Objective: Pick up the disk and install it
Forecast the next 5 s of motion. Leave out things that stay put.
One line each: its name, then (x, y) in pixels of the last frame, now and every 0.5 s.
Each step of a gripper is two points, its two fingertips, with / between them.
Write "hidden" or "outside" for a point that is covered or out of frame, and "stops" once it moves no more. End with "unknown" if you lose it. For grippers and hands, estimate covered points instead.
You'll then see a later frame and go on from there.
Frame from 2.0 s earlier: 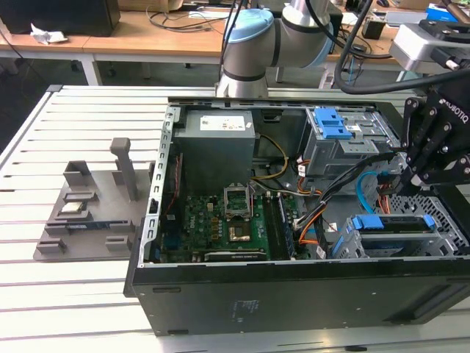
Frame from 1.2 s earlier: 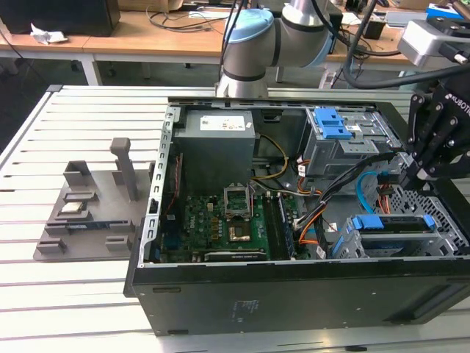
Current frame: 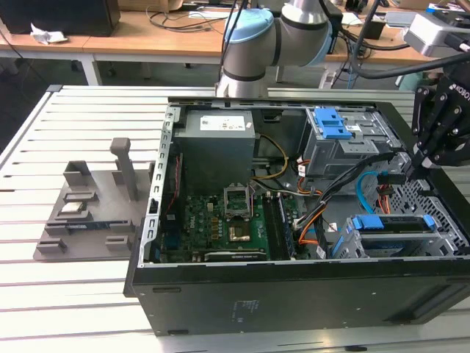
gripper: (415, 173)/(415, 173) (415, 166)/(416, 166) (412, 160)/(413, 160) (410, 160)/(411, 161) (408, 165)/(408, 165) (407, 166)/(407, 166) (407, 166)/(407, 166) (403, 160)/(411, 173) (402, 161)/(410, 174) (401, 163)/(409, 175) (399, 165)/(407, 178)

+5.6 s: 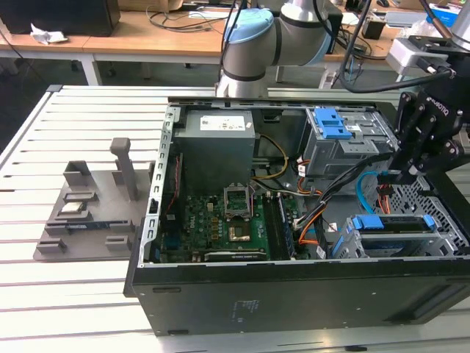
red and orange power cable: (387, 190) (386, 191) (386, 191) (385, 192) (385, 192) (385, 193) (387, 195) (388, 197) (389, 198) (391, 201) (394, 204)
gripper: (397, 168)/(405, 181) (395, 171)/(403, 184) (395, 172)/(403, 185) (396, 174)/(402, 183) (398, 177)/(400, 180) (398, 178)/(400, 181) (402, 183)/(404, 186) (403, 186)/(405, 189) (405, 189)/(407, 193) (408, 193)/(410, 197) (413, 205)/(415, 209)

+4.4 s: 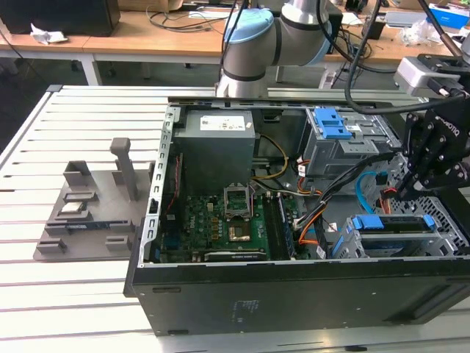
red and orange power cable: (390, 199) (393, 203) (395, 205) stops
gripper: (407, 192)/(409, 196) (411, 202)/(413, 205) (413, 210)/(415, 214) (412, 210)/(415, 214) (412, 210)/(414, 214) (413, 210)/(415, 214) (412, 212)/(414, 216) (411, 213)/(413, 217) (410, 211)/(415, 219) (416, 201)/(420, 208) (419, 201)/(419, 202)

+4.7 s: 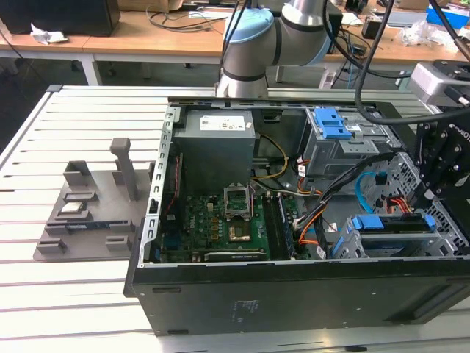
gripper: (419, 202)/(419, 203) (420, 201)/(420, 201) (421, 199)/(422, 199) (425, 195)/(425, 195) (432, 186)/(432, 186) (432, 185)/(433, 185) (433, 185)/(433, 185) (429, 185)/(429, 185) (422, 183)/(422, 183) (415, 181)/(415, 181) (406, 180)/(407, 181)

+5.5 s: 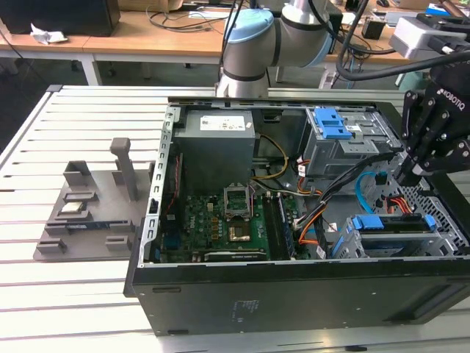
blue SATA data cable: (368, 188) (368, 188) (368, 188) (368, 188) (368, 188) (368, 188) (369, 192) (372, 197) (376, 198) stops
gripper: (406, 180)/(406, 181) (402, 174)/(409, 186) (390, 168)/(396, 179) (381, 169)/(388, 180) (378, 172)/(385, 182) (380, 175)/(382, 179) (382, 180)/(385, 184) (389, 196)/(391, 200) (394, 204)/(397, 208) (396, 207)/(399, 211) (398, 209)/(400, 213)

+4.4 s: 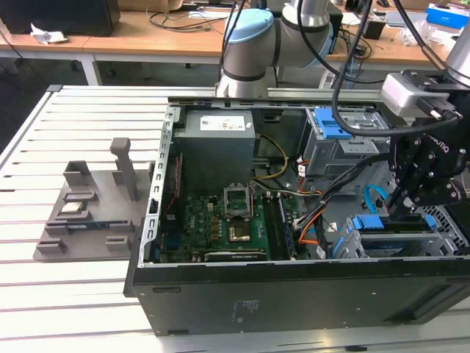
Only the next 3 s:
gripper: (396, 207)/(398, 211) (398, 209)/(400, 212) (399, 210)/(401, 213) (398, 212)/(400, 216) (398, 212)/(400, 216) (399, 207)/(404, 215) (409, 187)/(411, 190)

